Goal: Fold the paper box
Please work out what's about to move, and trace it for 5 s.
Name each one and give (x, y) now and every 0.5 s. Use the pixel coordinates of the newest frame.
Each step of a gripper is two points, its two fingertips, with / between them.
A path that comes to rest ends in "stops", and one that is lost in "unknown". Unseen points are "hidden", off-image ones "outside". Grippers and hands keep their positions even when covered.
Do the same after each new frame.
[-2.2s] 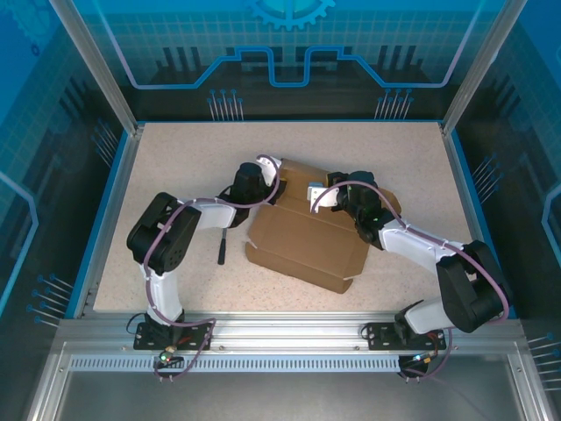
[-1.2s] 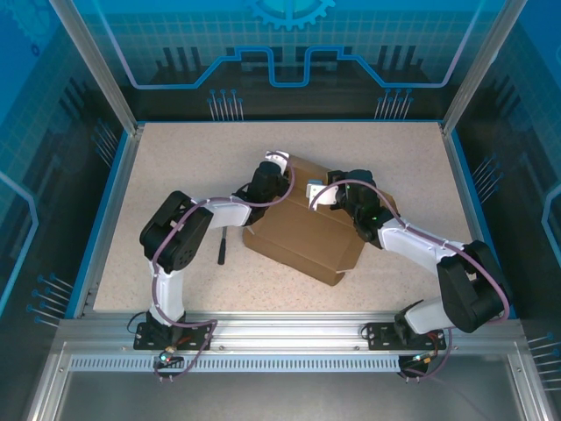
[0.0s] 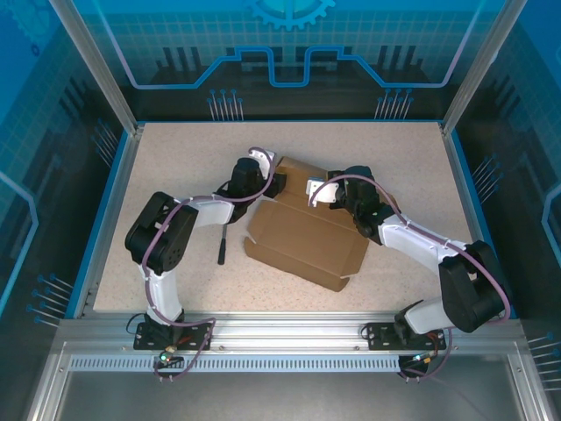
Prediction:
brown cardboard box: (316, 223) (314, 220) (315, 221) (316, 222) (314, 221) (313, 220) (307, 220) stops
robot's left gripper: (267, 170)/(282, 175) (274, 169)/(283, 171) (269, 170)/(283, 174) (271, 173)/(281, 177) (278, 172)/(281, 174) (277, 172)/(278, 173) (268, 174)/(269, 174) (263, 175)/(264, 176) stops
robot's right gripper: (328, 176)/(328, 175) (329, 174)/(329, 174) (329, 174)/(330, 174) (329, 174)/(329, 174) (329, 174)/(329, 174) (329, 179)/(330, 170) (312, 186)/(320, 158) (317, 180)/(345, 154) (333, 187)/(366, 170) (336, 190)/(370, 175) (345, 184)/(377, 174)

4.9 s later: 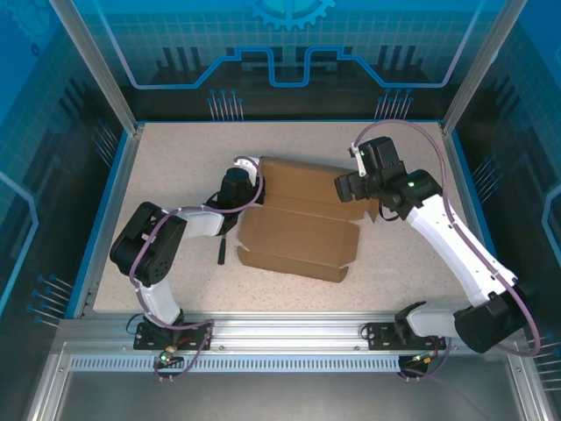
robot's right gripper: (345, 184)/(378, 173) (338, 183)/(368, 175) (332, 189)/(354, 186) (328, 179)/(346, 180) (327, 178)/(343, 178) (338, 189)/(359, 188) (343, 210)/(367, 210) (340, 225)/(364, 228) (337, 214)/(363, 220) (333, 201)/(353, 203) (328, 205)/(343, 206)

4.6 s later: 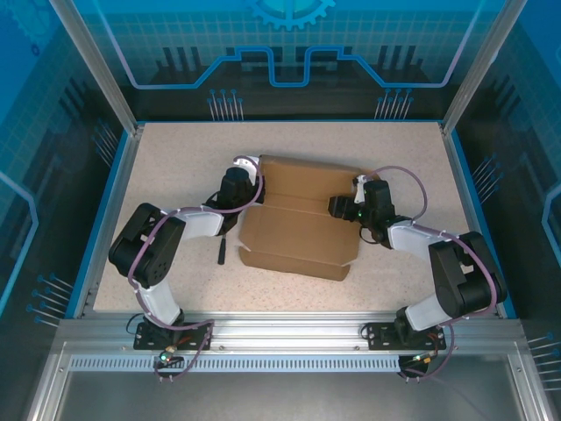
robot's right gripper: (332, 202)/(351, 203) (325, 207)/(341, 208) (327, 206)/(347, 206) (345, 207)/(369, 204) (385, 191)/(415, 195) (384, 200)/(406, 207) (368, 199)/(385, 202) (357, 196)/(369, 194) (348, 197)/(359, 193) (347, 195)/(356, 191) (343, 190)/(352, 186)

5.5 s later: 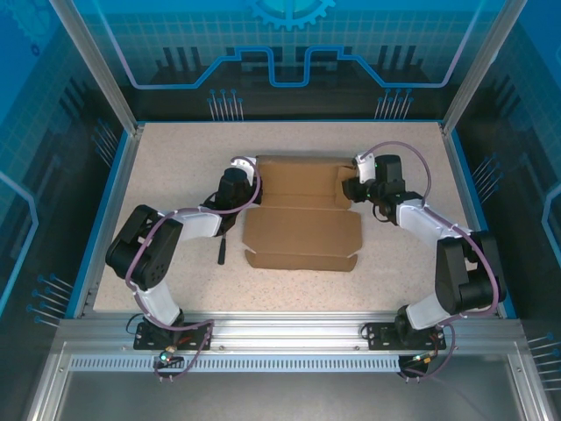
robot's right gripper: (345, 183)/(355, 180) (348, 181)/(356, 179) (349, 182)/(357, 180) (354, 180)/(360, 179) (358, 179)/(364, 179) (353, 180)/(363, 180) (350, 186)/(360, 186) (354, 186)/(359, 187) (353, 182)/(360, 183) (344, 186)/(364, 187) (352, 176)/(378, 176)

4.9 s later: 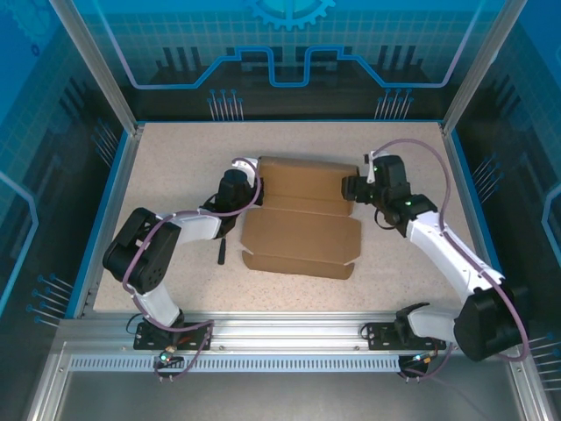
brown cardboard box: (303, 218) (303, 220) (303, 221) (302, 222) (301, 221) (299, 214) (286, 186) (286, 167) (291, 159) (295, 162) (302, 170)
robot's left gripper: (258, 178)/(259, 178) (261, 179)/(262, 180) (260, 180)/(261, 181) (259, 179)/(262, 180) (260, 180)/(261, 180) (249, 182)/(250, 182) (223, 172)/(224, 172) (217, 175)/(218, 174) (223, 179)/(224, 178) (227, 183)/(227, 182) (235, 191)/(238, 185)
robot's right gripper: (348, 183)/(374, 182) (351, 166)/(371, 168) (350, 173)/(365, 174) (350, 174)/(365, 175) (348, 172)/(367, 173) (350, 169)/(374, 169) (338, 199)/(362, 199) (326, 216)/(348, 218) (318, 204)/(328, 206) (327, 189)/(329, 189) (331, 191)/(332, 192)

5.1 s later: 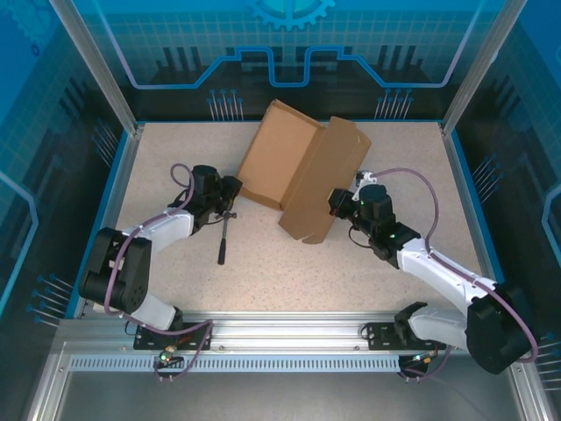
brown cardboard box: (303, 171) (321, 172) (328, 178) (322, 184) (317, 187) stops
small black-handled hammer: (224, 237) (224, 237) (224, 237) (224, 237) (224, 237) (224, 237) (224, 237) (227, 233) (250, 219) (272, 204) (290, 193)
robot's left gripper: (235, 194)/(239, 185) (233, 197)/(244, 183) (238, 191)/(254, 181) (232, 198)/(250, 190) (211, 210)/(232, 202) (217, 233)/(231, 230) (220, 232)/(227, 231) (222, 231)/(224, 230) (252, 189)/(253, 189) (286, 188)/(286, 188) (289, 193)/(292, 193)
robot's right gripper: (333, 192)/(333, 193) (356, 186)/(357, 187) (365, 184)/(366, 184) (357, 179)/(360, 180) (355, 168)/(361, 170) (355, 164)/(360, 165) stops

